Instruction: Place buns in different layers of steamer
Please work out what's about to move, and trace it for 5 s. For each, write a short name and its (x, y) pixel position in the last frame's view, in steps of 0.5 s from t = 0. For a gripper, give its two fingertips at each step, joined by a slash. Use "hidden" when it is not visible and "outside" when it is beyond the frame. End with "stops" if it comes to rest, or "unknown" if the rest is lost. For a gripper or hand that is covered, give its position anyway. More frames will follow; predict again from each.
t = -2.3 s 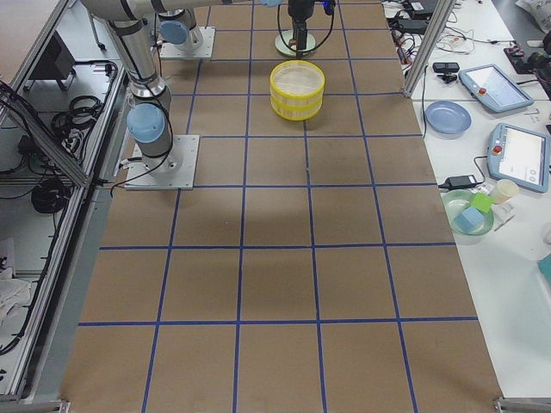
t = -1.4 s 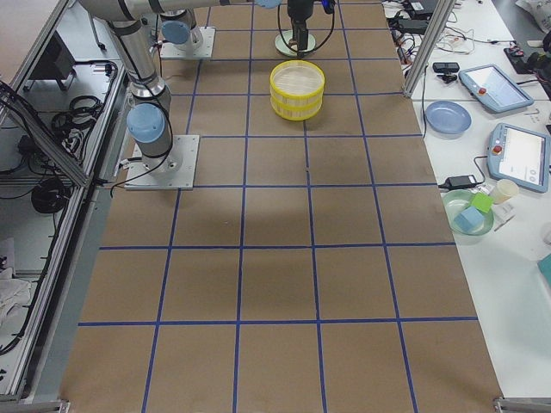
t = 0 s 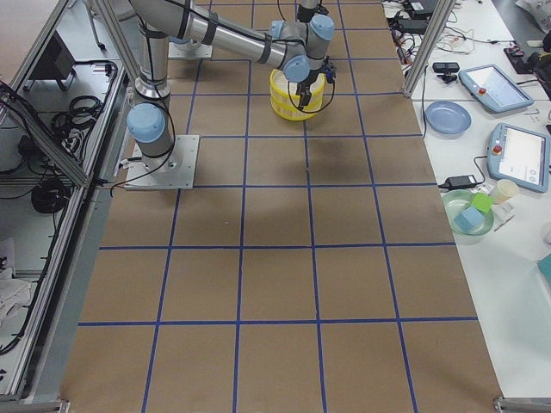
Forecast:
yellow steamer tier with white liner: (297, 85) (297, 87) (297, 79) (298, 69) (294, 74) (287, 89) (287, 89) (288, 87) (290, 86) (293, 86) (297, 85)
robot's left gripper: (298, 38)/(298, 47) (297, 44)/(297, 49) (297, 47)/(297, 48) (303, 37)/(303, 37) (309, 38)/(309, 38) (306, 61)/(307, 61) (300, 74)/(304, 79) (301, 63)/(307, 73) (306, 34)/(308, 46) (300, 25)/(300, 35) (294, 32)/(294, 41)
robot's right gripper: (298, 95)/(300, 108) (299, 101)/(300, 104) (302, 89)/(302, 91) (301, 79)/(301, 81) (298, 101)/(299, 103) (293, 111)/(293, 113) (292, 111)/(292, 113) (292, 109)/(293, 111) (304, 94)/(305, 96) (304, 92)/(304, 94) (301, 99)/(301, 101)

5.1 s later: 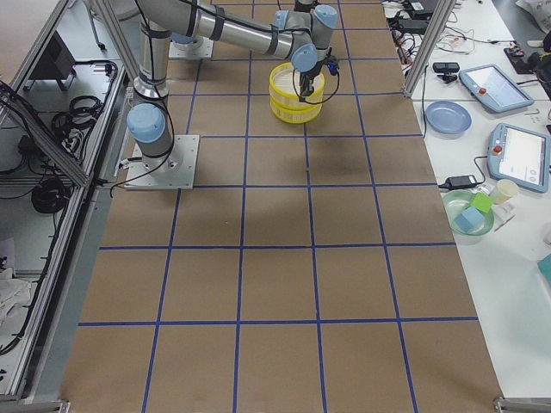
robot's left gripper: (293, 32)/(293, 42) (292, 37)/(292, 44) (292, 40)/(292, 42) (302, 28)/(301, 29) (303, 21)/(303, 21) (297, 33)/(297, 33) (291, 51)/(291, 52) (293, 66)/(293, 67) (293, 66)/(298, 73) (300, 38)/(302, 50) (297, 1)/(296, 14)
robot's right gripper: (301, 99)/(301, 101) (301, 100)/(301, 102) (300, 98)/(302, 104) (300, 94)/(304, 107) (304, 97)/(307, 111) (306, 91)/(309, 106) (299, 67)/(301, 82) (303, 46)/(304, 62) (301, 47)/(301, 64) stops

